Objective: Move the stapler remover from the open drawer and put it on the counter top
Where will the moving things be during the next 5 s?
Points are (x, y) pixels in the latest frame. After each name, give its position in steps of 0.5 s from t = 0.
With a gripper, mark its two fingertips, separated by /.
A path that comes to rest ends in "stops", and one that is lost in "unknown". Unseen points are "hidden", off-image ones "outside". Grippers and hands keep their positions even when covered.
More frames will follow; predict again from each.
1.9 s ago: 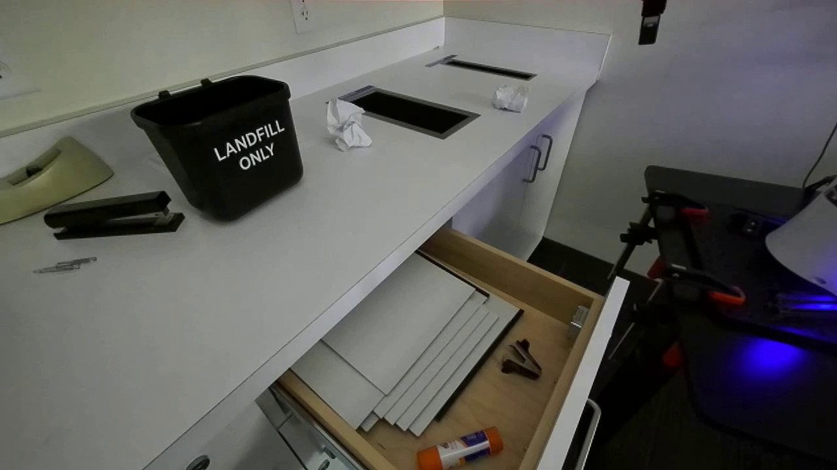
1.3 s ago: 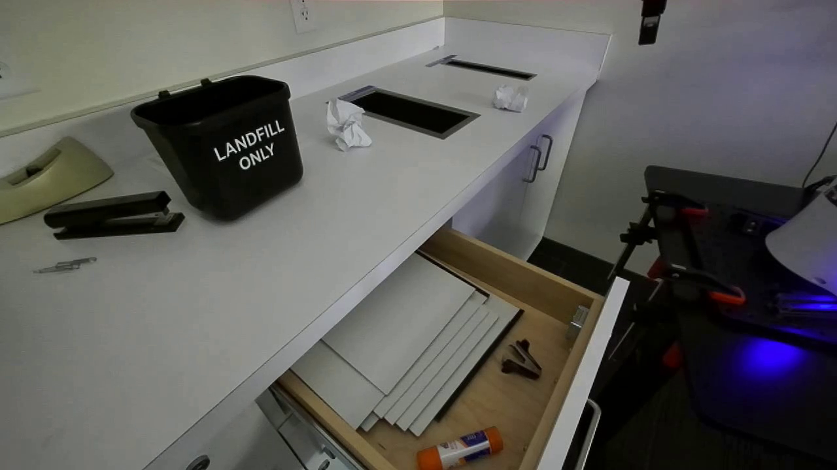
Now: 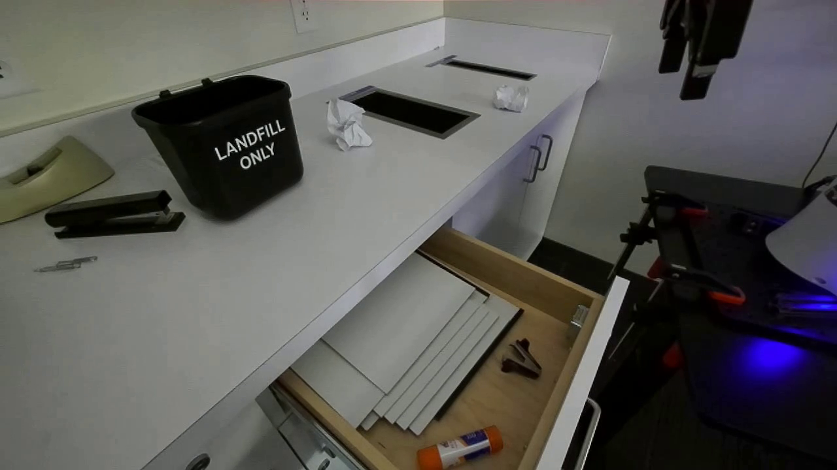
gripper: (667, 72)/(690, 97) (660, 81)/(679, 101) (626, 151)/(624, 182) (612, 216)/(603, 260) (609, 219)/(601, 264) (585, 262)/(573, 318) (544, 296)/(528, 349) (531, 327)/(515, 378) (524, 338)/(507, 388) (517, 356)/(500, 389) (510, 369)/(501, 386)

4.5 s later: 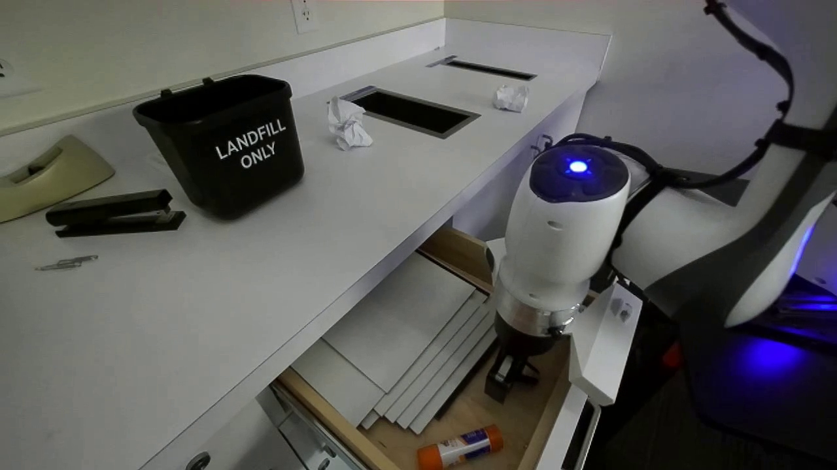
dark staple remover: (519, 366) (519, 372) (492, 352) (469, 331) (437, 308) (339, 275) (256, 252) hidden hidden (228, 262) (228, 262)
gripper: (516, 357)/(500, 389) (510, 369)/(501, 386) (492, 366)/(481, 383) (450, 315)/(435, 333) (446, 312)/(430, 329) (337, 255)/(310, 270) (250, 266)/(221, 284) (225, 255)/(198, 272) (234, 251)/(211, 266) (241, 242)/(196, 270) (226, 204)/(149, 246)

